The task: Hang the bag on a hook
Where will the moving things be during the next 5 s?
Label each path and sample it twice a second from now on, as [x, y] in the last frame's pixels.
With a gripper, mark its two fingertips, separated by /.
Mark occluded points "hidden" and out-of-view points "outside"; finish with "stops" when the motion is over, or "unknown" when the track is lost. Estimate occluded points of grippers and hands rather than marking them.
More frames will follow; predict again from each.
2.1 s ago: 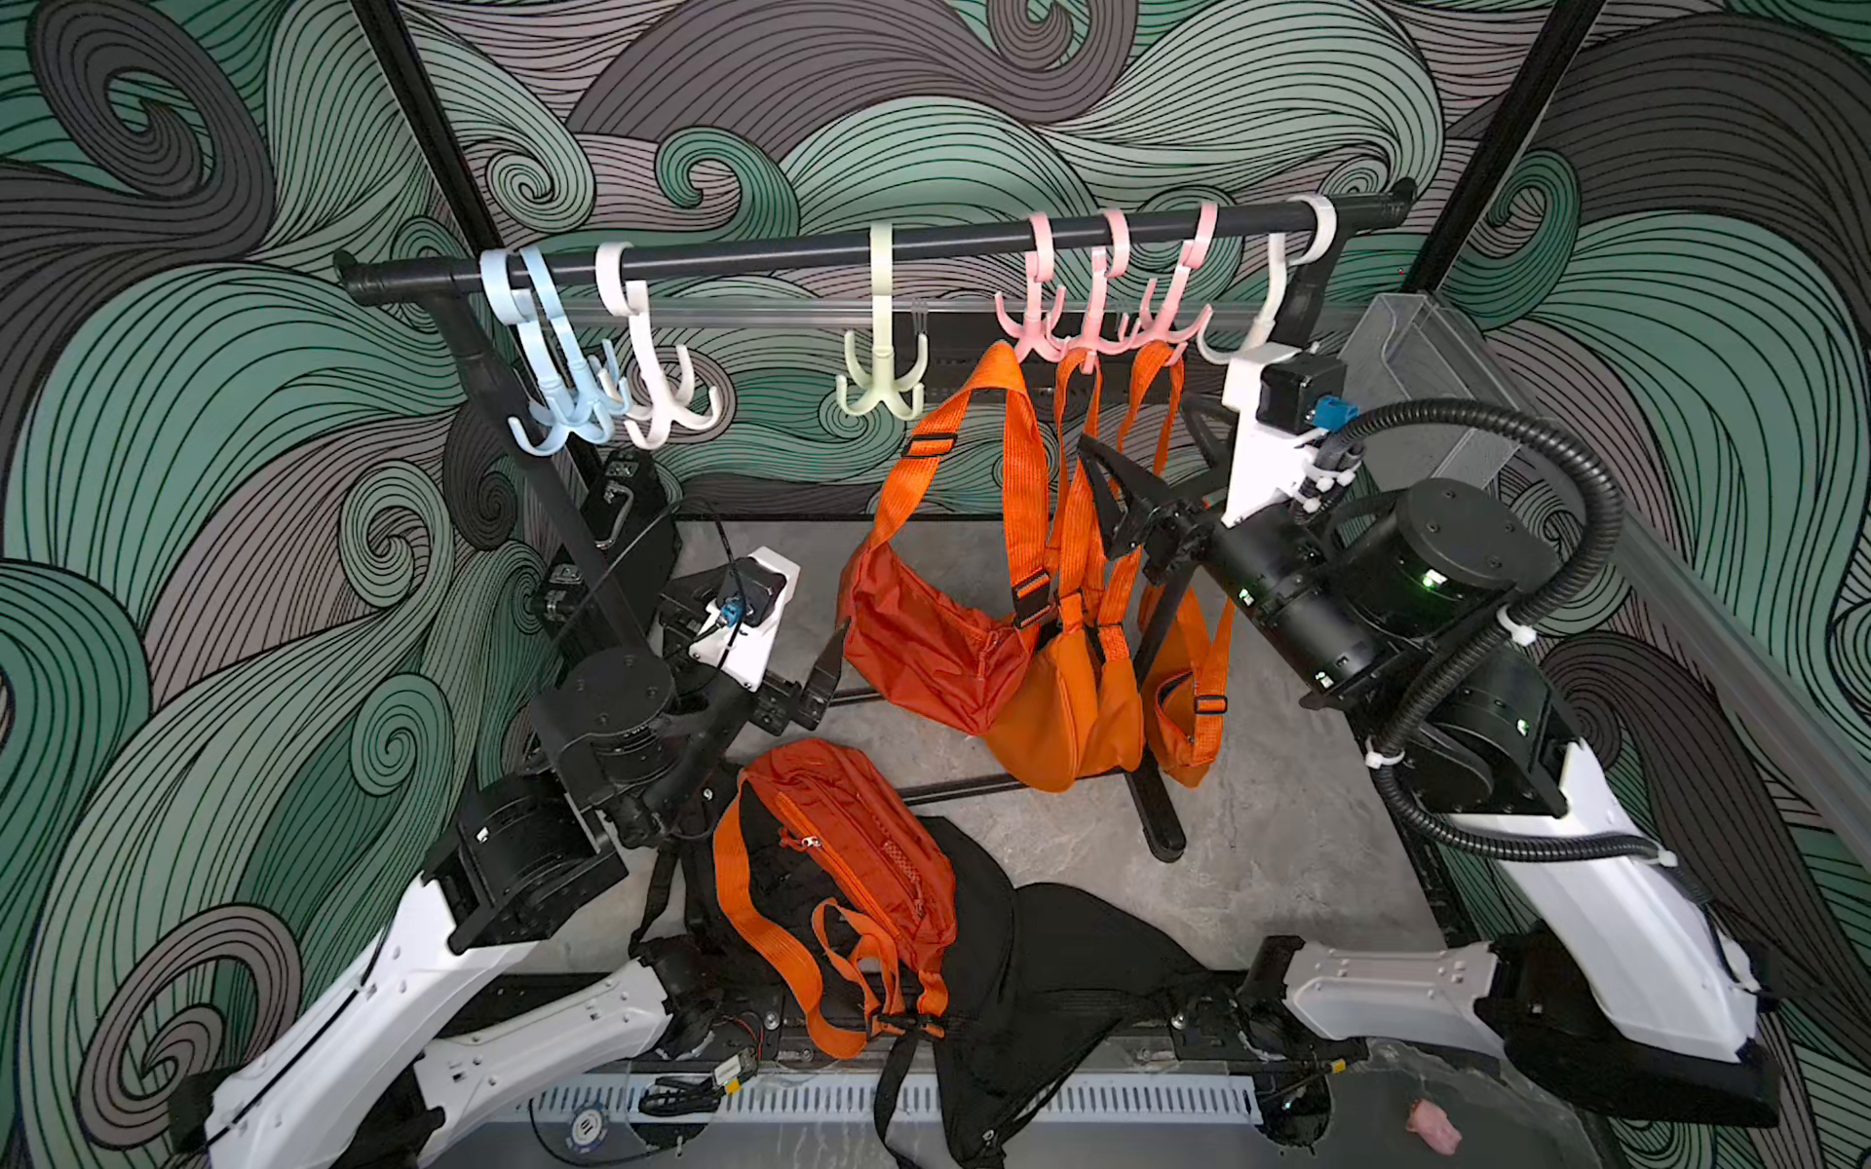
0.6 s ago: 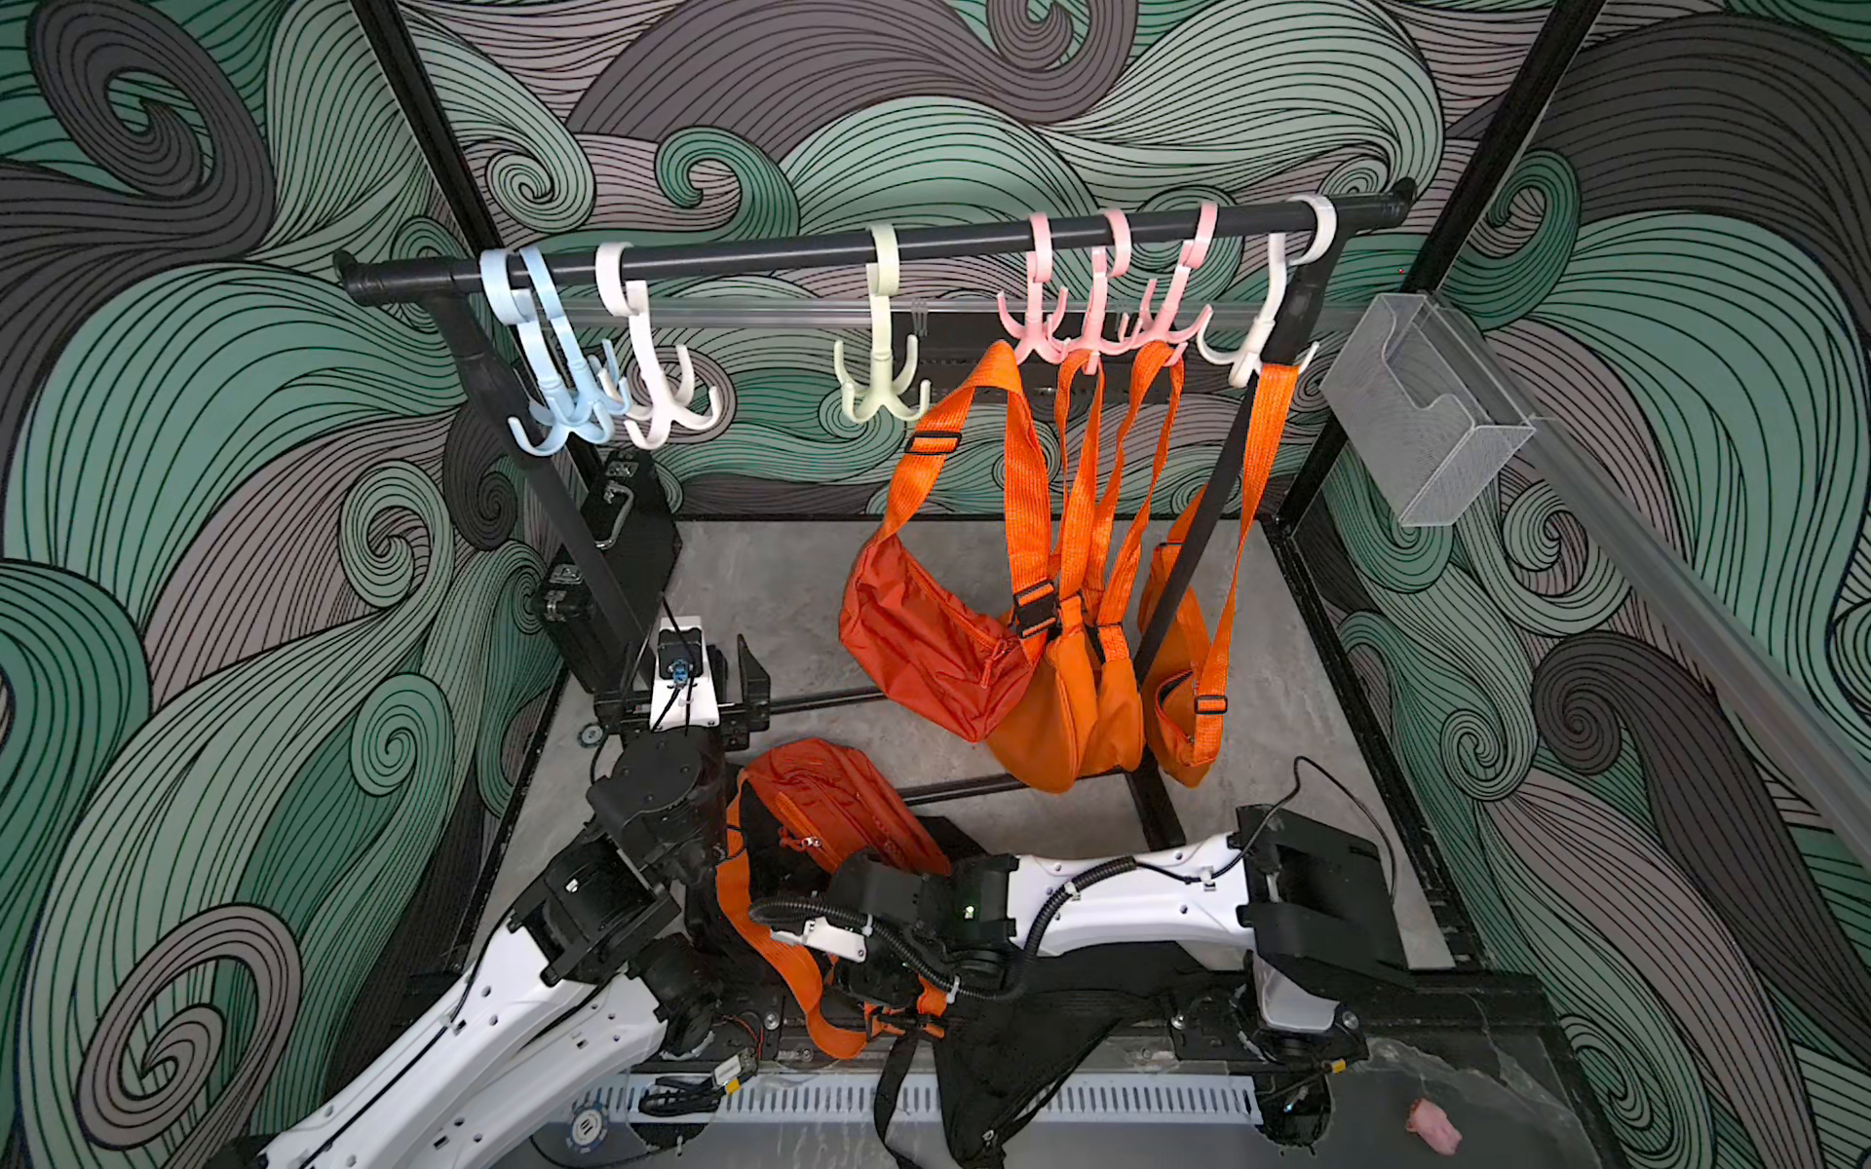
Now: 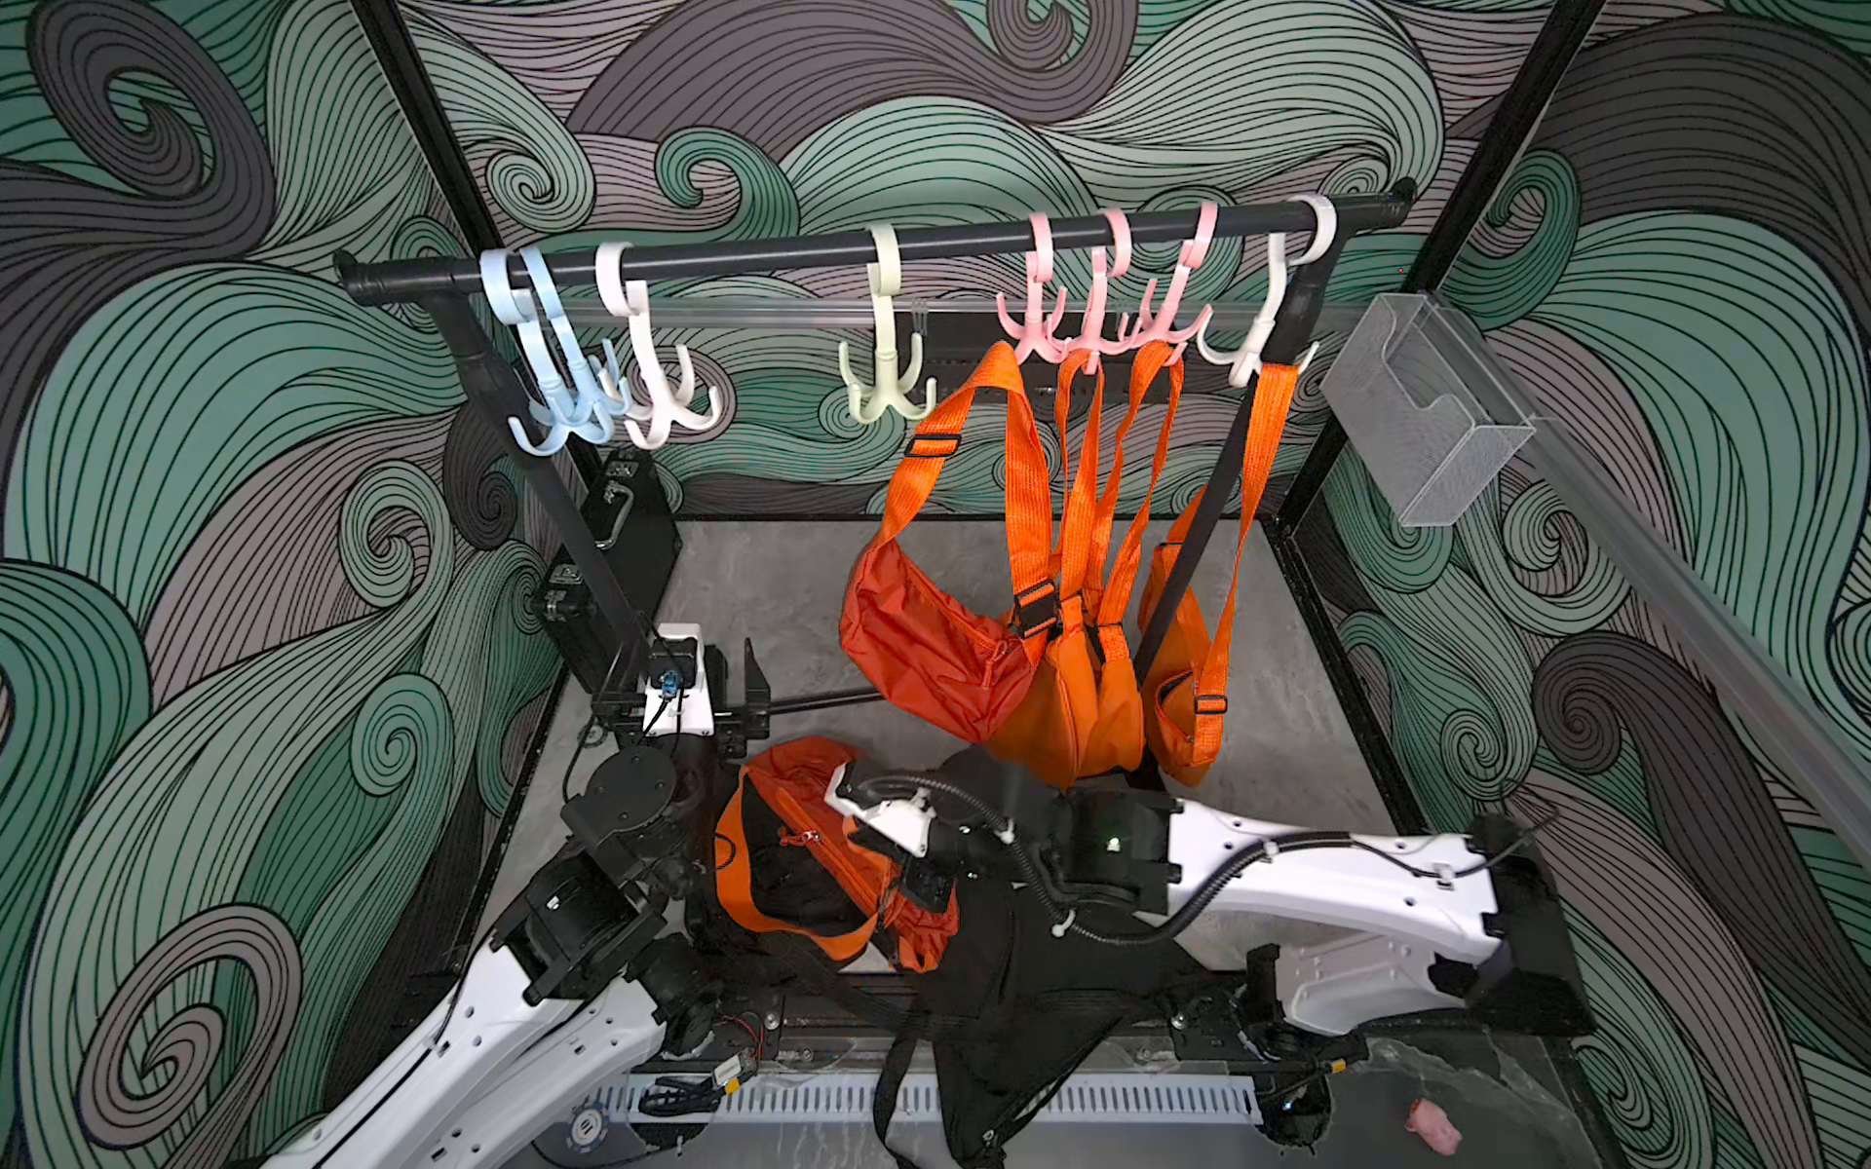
dark orange sling bag: [836, 853] [868, 739] [905, 732] [925, 751] [883, 784] [790, 782] [811, 791] [836, 715] [870, 645] [892, 605] [906, 622]
robot's left gripper: [645, 640]/[746, 641] [760, 622]/[839, 688] [869, 717]/[913, 781] [890, 731]/[903, 747] [823, 675]/[823, 675] [817, 625]/[817, 625] [796, 615]/[796, 615] [794, 573]/[794, 573] [824, 470]/[824, 470] [851, 471]/[851, 471] [861, 479]/[861, 479]
robot's right gripper: [852, 841]/[852, 840] [891, 689]/[891, 689] [901, 635]/[901, 635] [959, 635]/[959, 635] [985, 632]/[1020, 590] [861, 729]/[888, 647] [833, 685]/[839, 673] [925, 585]/[926, 584] [947, 419]/[948, 417] [965, 377]/[966, 376] [971, 371]/[972, 370]

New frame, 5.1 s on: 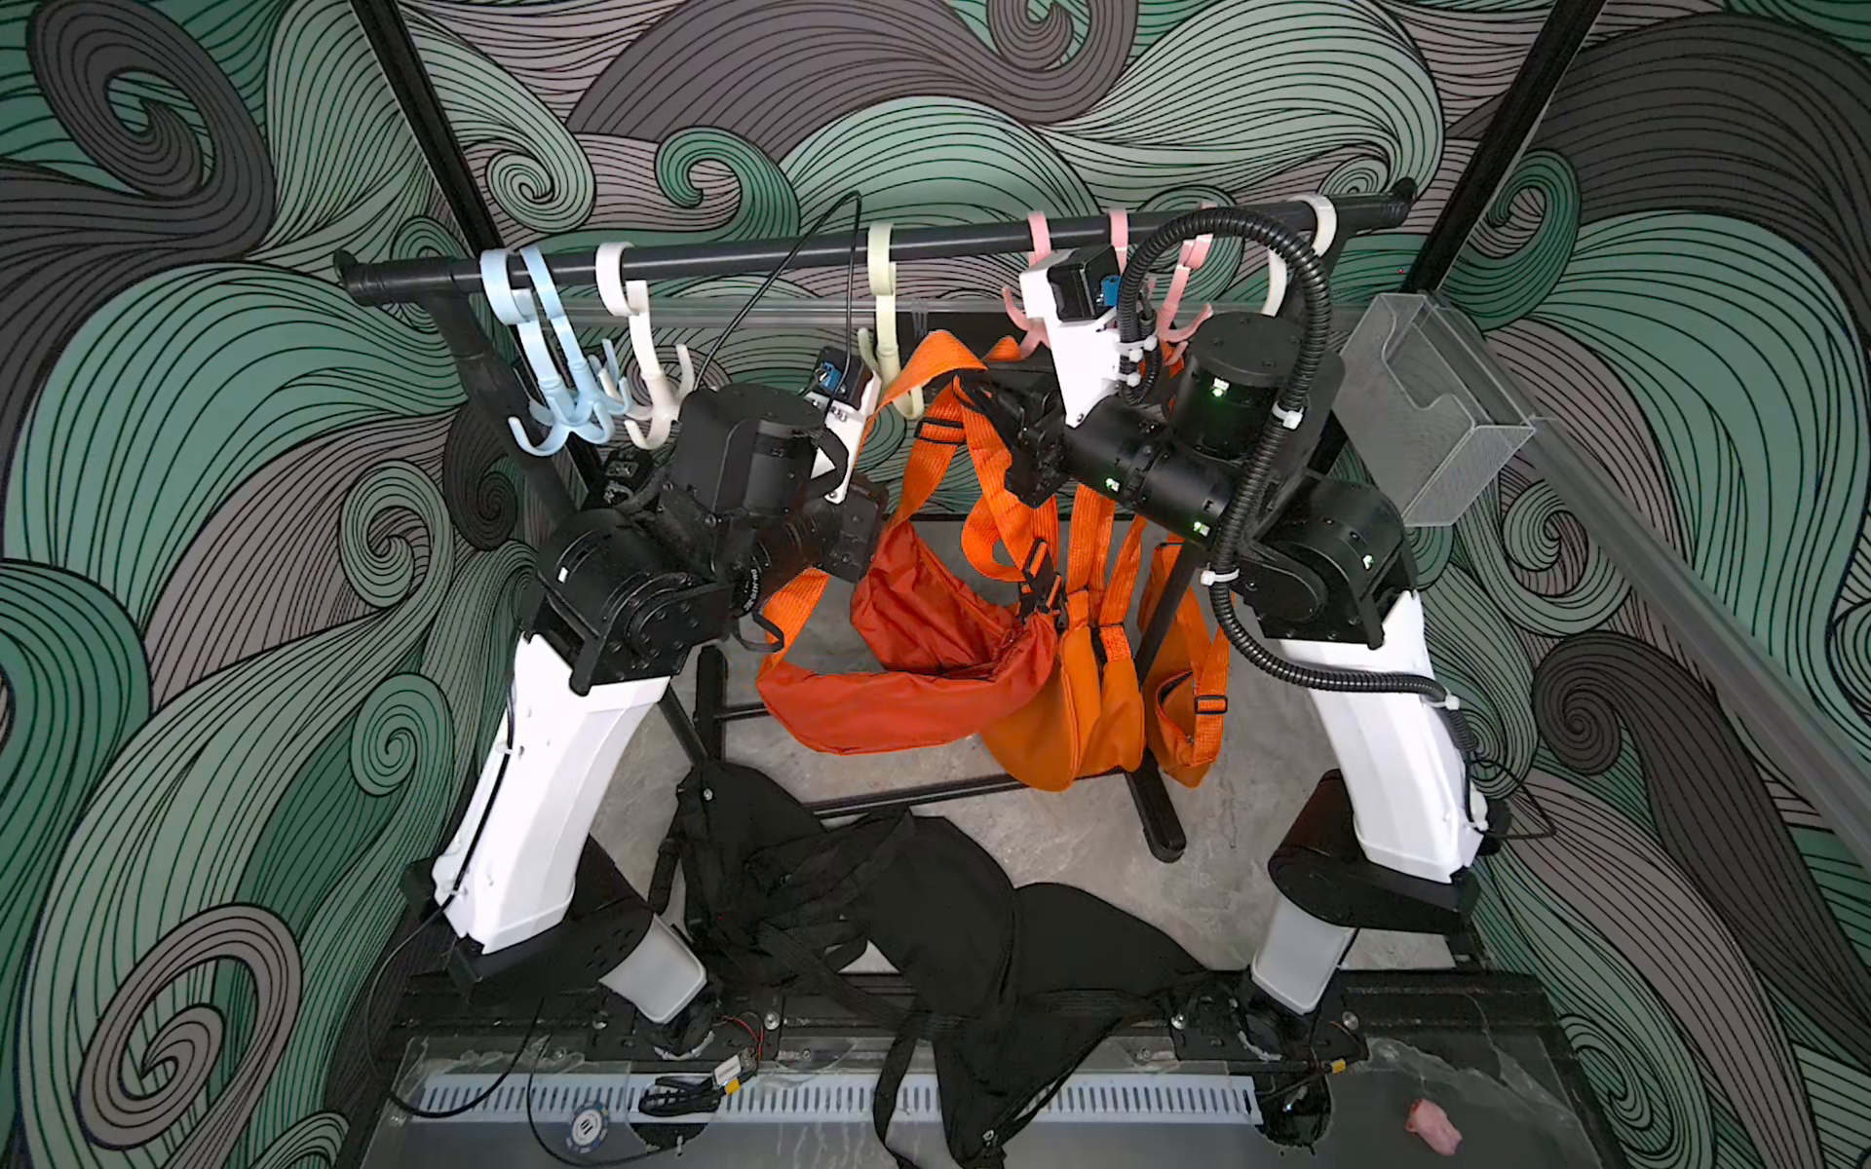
pale green hook: [886, 333] [914, 316] [958, 319] [959, 316] [938, 316] stops
white hook: [646, 359] [655, 359] [655, 359] [655, 359] [655, 359] [655, 358] [655, 354] [674, 343] [775, 323] [862, 321] [824, 331]
light blue hook: [579, 359] [579, 359] [579, 359] [579, 359] [579, 359] [578, 358] [573, 354] [585, 344] [682, 326] [783, 321] [748, 331]
robot's left gripper: [861, 481]/[861, 481] [876, 509]/[876, 509] [870, 501]/[908, 519] [813, 521]/[903, 569] [730, 519]/[834, 563] [484, 369]/[655, 388] [489, 278]/[658, 299] [561, 301]/[705, 322] [699, 300]/[822, 337] [760, 327]/[877, 372] [749, 385]/[862, 434]
robot's right gripper: [967, 377]/[968, 376] [940, 436]/[941, 435] [1021, 443]/[1022, 442] [1024, 473]/[1071, 443] [996, 639]/[1047, 576] [947, 776]/[985, 705] [929, 922]/[948, 841] [955, 989]/[973, 914] [962, 977]/[990, 908] [977, 970]/[1007, 904] [978, 968]/[1009, 902]

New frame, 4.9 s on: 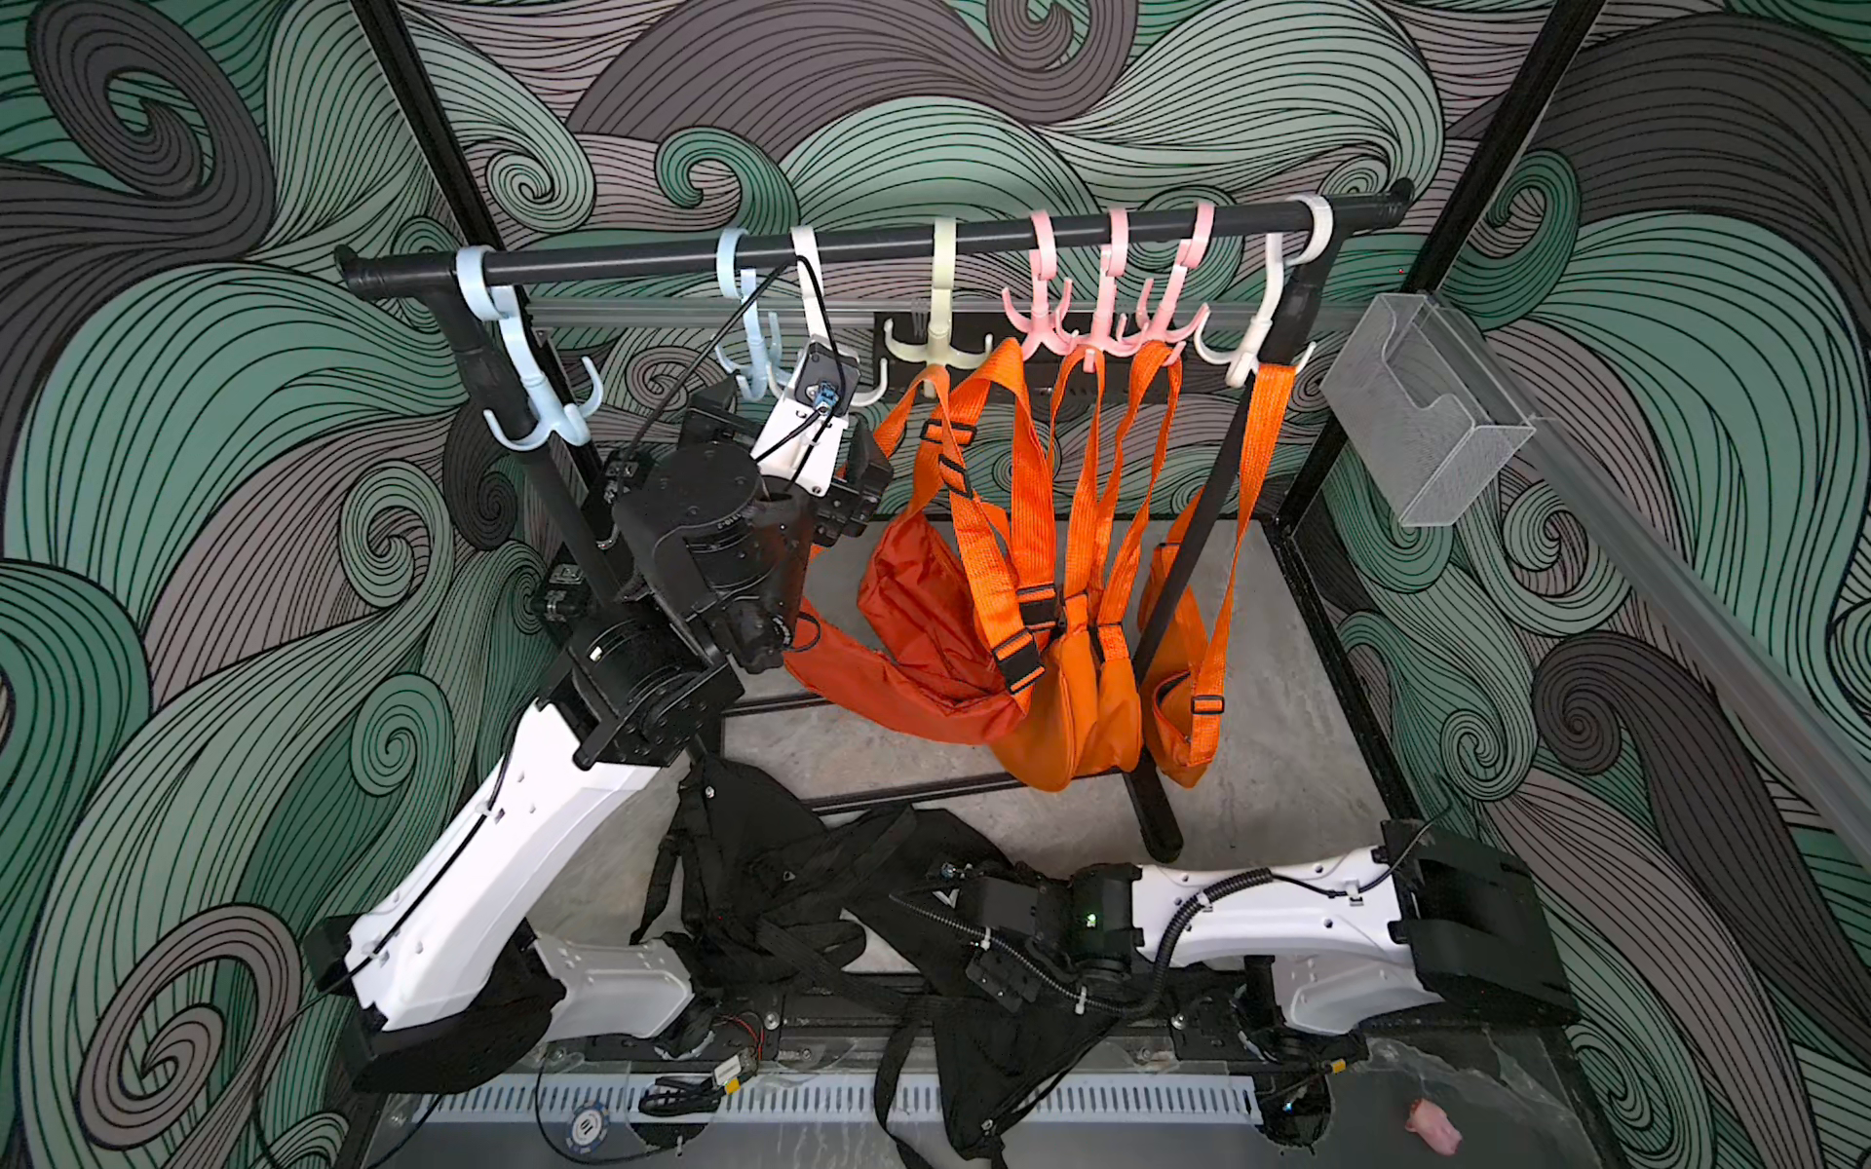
black sling bag: [924, 897] [924, 897] [924, 897] [924, 897] [929, 886] [927, 881] [924, 880] [928, 857] [933, 829] [939, 785] [947, 716]
robot's left gripper: [737, 376]/[854, 421] [747, 391]/[871, 446] [726, 377]/[860, 446] [812, 542]/[900, 608] [763, 601]/[856, 650] [737, 623]/[831, 655] [718, 625]/[815, 650] [769, 642]/[853, 697] [870, 719]/[924, 808] [897, 753]/[904, 762] [805, 611]/[805, 611]
robot's right gripper: [978, 967]/[1009, 901] [974, 969]/[1007, 904] [984, 978]/[1017, 918] [997, 967]/[1010, 950] [981, 851]/[981, 851] [968, 1005]/[980, 954] [986, 1020]/[989, 1002] [962, 871]/[962, 871] [967, 750]/[967, 750] [986, 719]/[987, 719] [959, 619]/[959, 619]

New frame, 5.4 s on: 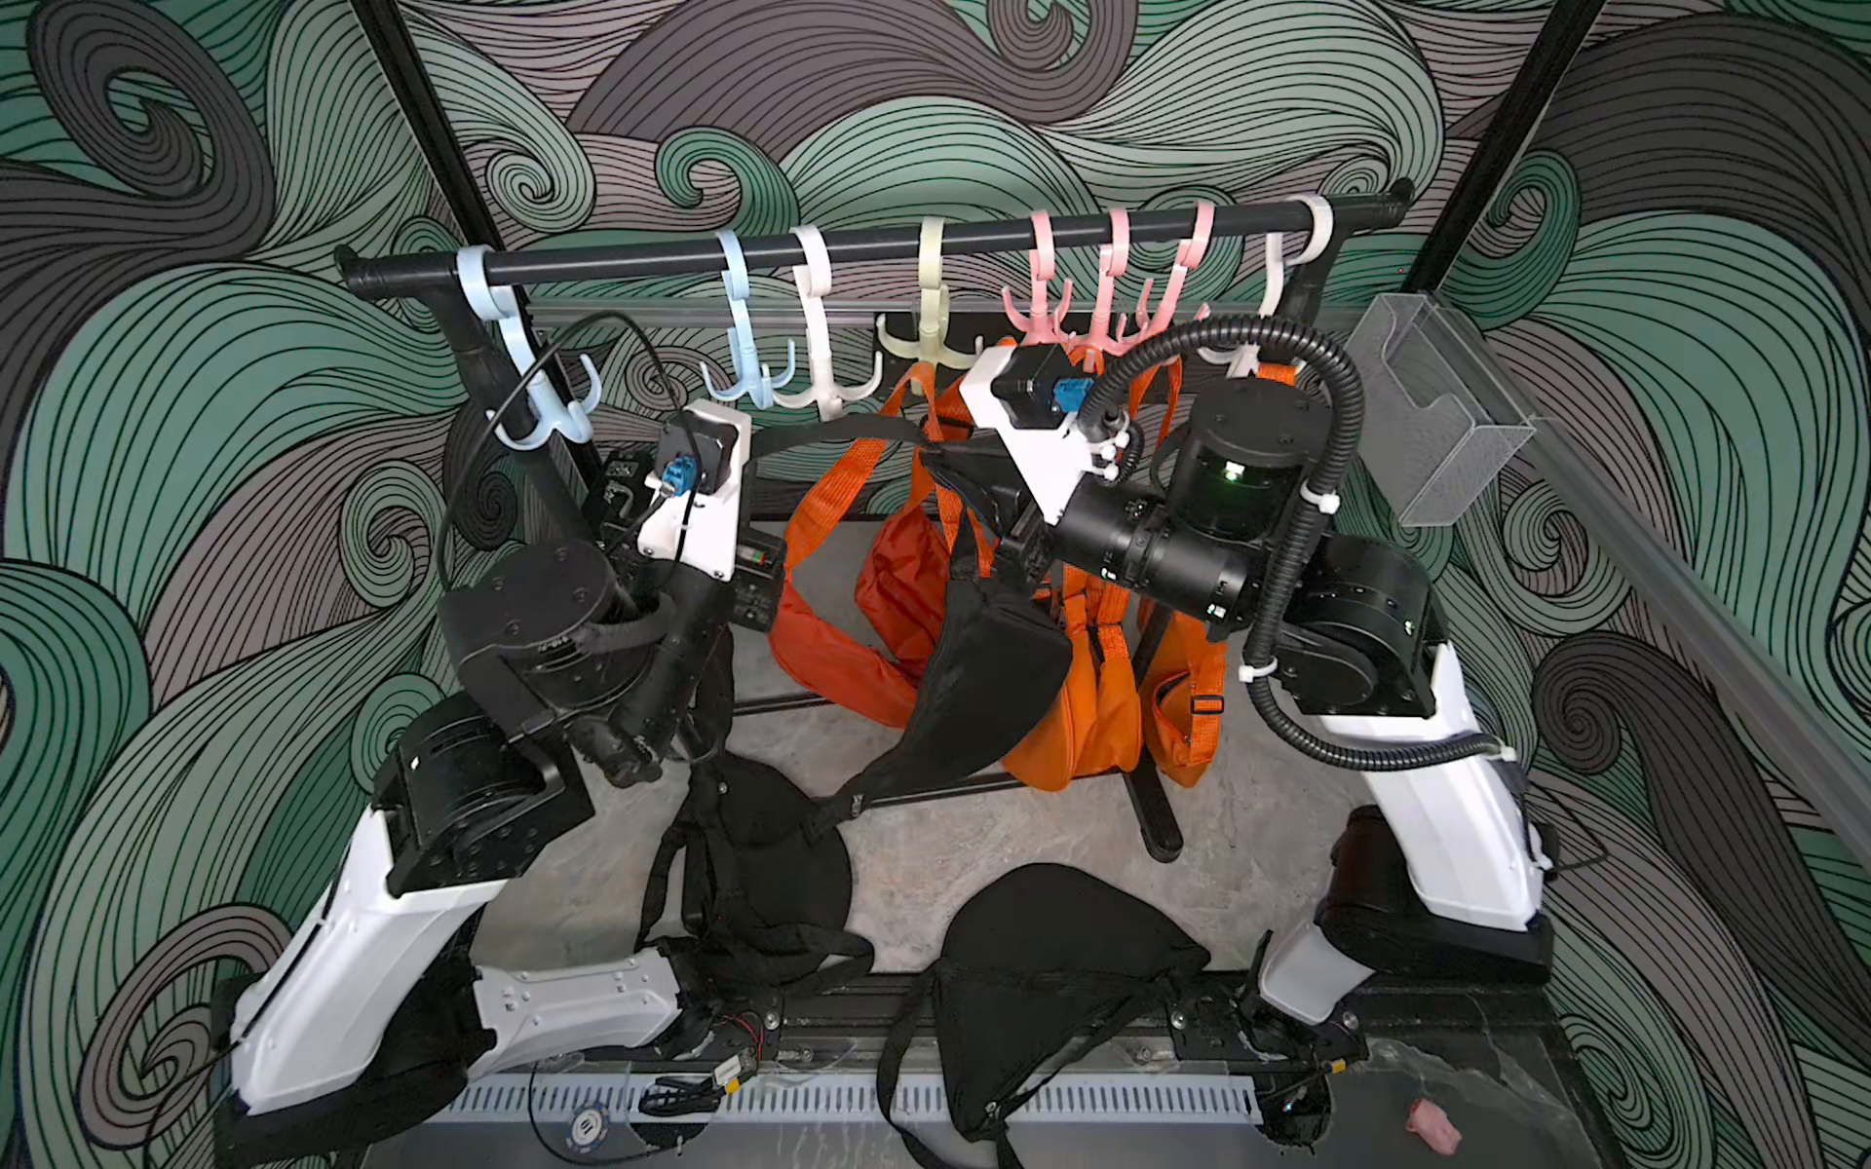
black sling bag: [953, 660] [920, 632] [922, 636] [931, 642] [944, 652] [957, 659] [959, 671] [959, 684] [963, 704] [968, 725] [968, 725]
white hook: [822, 336] [825, 334] [840, 330] [866, 328] [855, 327] [851, 327] [858, 327] stops
light blue hook: [745, 333] [752, 331] [775, 326] [807, 322] [785, 324] stops
robot's left gripper: [753, 466]/[753, 466] [780, 438]/[780, 438] [790, 449]/[790, 449] [800, 449]/[800, 449] [759, 380]/[759, 380] [837, 397]/[837, 397] [810, 435]/[810, 435] [781, 446]/[832, 471] [754, 475]/[856, 524] [738, 566]/[831, 612] [729, 627]/[819, 665]
robot's right gripper: [928, 456]/[928, 456] [900, 415]/[900, 414] [904, 429]/[904, 429] [933, 447]/[933, 447] [945, 435]/[946, 435] [967, 440]/[967, 440] [966, 481]/[966, 481] [1013, 506]/[1013, 506] [1023, 569]/[1061, 543] [1094, 647]/[1168, 596] [1001, 989]/[1025, 895]

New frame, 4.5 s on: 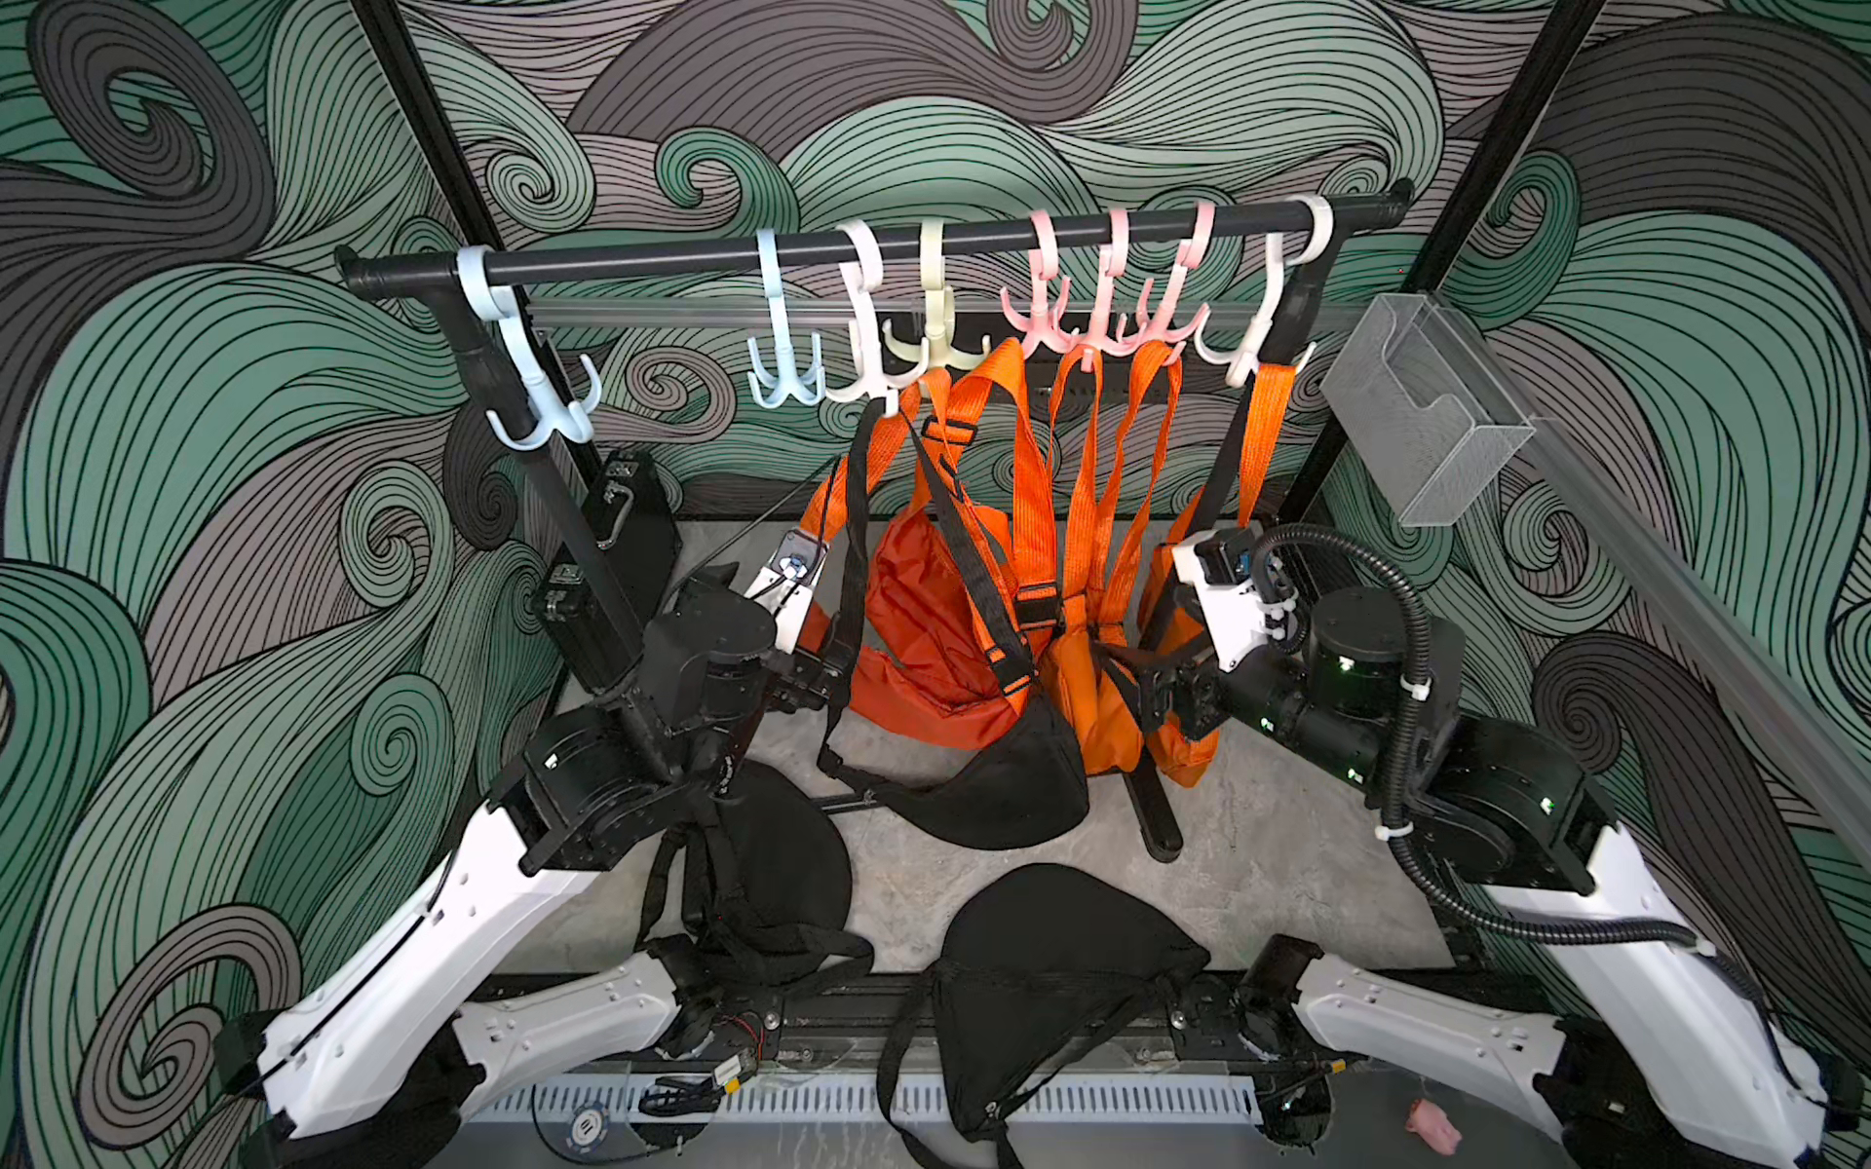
second black sling bag: [1044, 982] [1044, 982] [1044, 982] [1044, 982] [997, 954] [957, 895] [934, 848] [883, 776] [852, 694] [824, 650] [805, 624]
robot's left gripper: [738, 567]/[831, 612] [729, 627]/[819, 665] [718, 642]/[810, 676] [717, 645]/[809, 678] [762, 660]/[844, 713] [851, 696]/[905, 781] [903, 743]/[922, 779] [820, 703]/[820, 703] [776, 535]/[776, 535] [711, 436]/[711, 436] [720, 421]/[720, 421]
robot's right gripper: [1094, 647]/[1168, 596] [1001, 989]/[1025, 896] [929, 994]/[943, 916] [931, 937]/[934, 921] [922, 854]/[922, 854] [913, 709]/[913, 709] [898, 662]/[898, 661] [902, 556]/[902, 556] [845, 453]/[845, 452] [802, 440]/[802, 440] [796, 416]/[796, 415]

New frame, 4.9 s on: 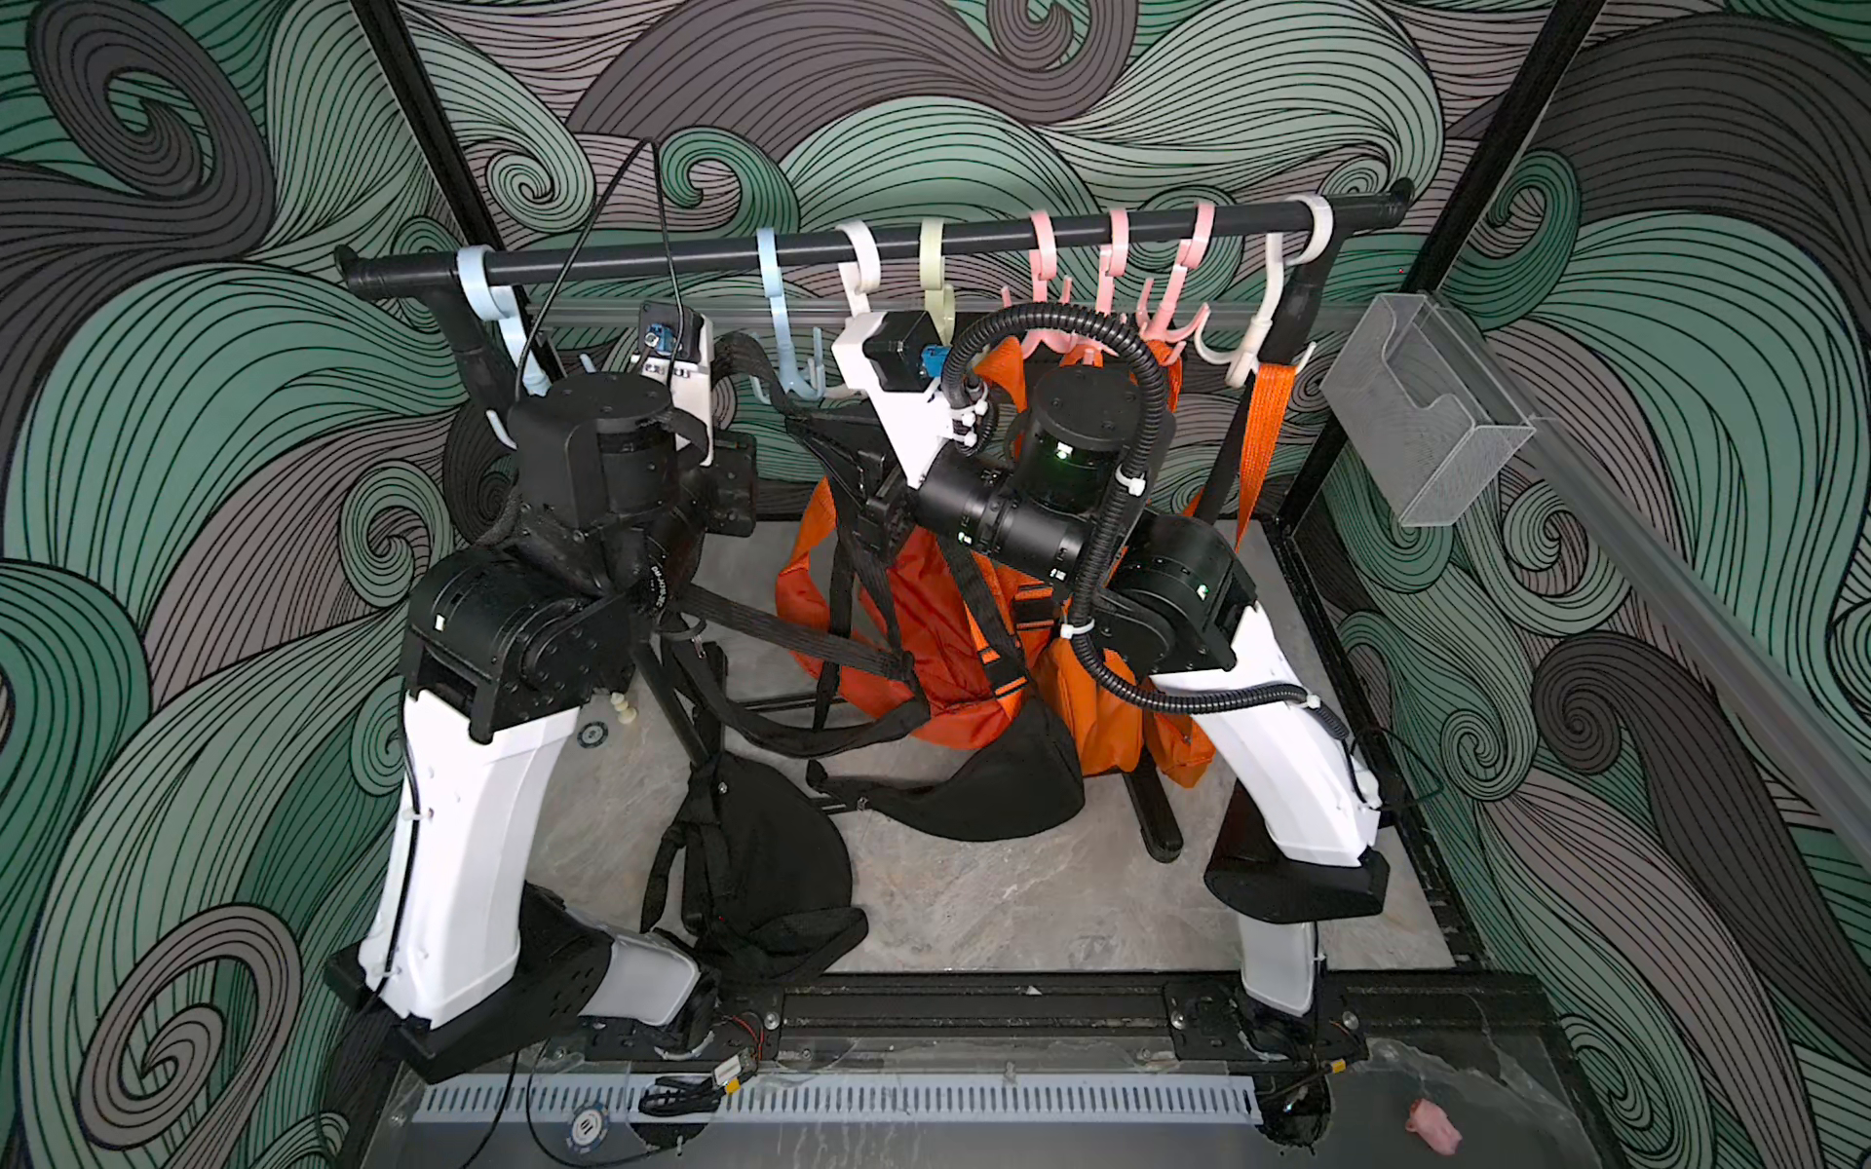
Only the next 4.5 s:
second black sling bag: [801, 622] [822, 631] [839, 640] [881, 628] [901, 626] [907, 634] [909, 639] [909, 643] [901, 636] [899, 631]
pale green hook: [933, 313] [933, 313] [938, 307] [991, 301] [1015, 298] [1012, 302] [1005, 303] [1000, 301] stops
white hook: [868, 330] [868, 330] [874, 324] [941, 310] [968, 304] [961, 307] [952, 310] [944, 310] stops
light blue hook: [781, 330] [781, 330] [807, 319] [878, 308] [903, 307] [897, 312] [889, 313] [880, 313] [871, 308] [867, 305]
robot's left gripper: [710, 424]/[710, 424] [740, 435]/[740, 435] [774, 472]/[774, 472] [832, 452]/[832, 452] [823, 468]/[917, 504] [672, 590]/[776, 617] [522, 646]/[636, 630] [524, 618]/[624, 589] [565, 597]/[660, 574] [664, 499]/[779, 519]
robot's right gripper: [794, 421]/[794, 420] [813, 402]/[813, 402] [842, 437]/[842, 437] [944, 393]/[944, 393] [952, 396]/[957, 393] [915, 431]/[974, 394] [883, 497]/[954, 432] [873, 553]/[944, 465] [855, 574]/[922, 479] [840, 579]/[904, 481]

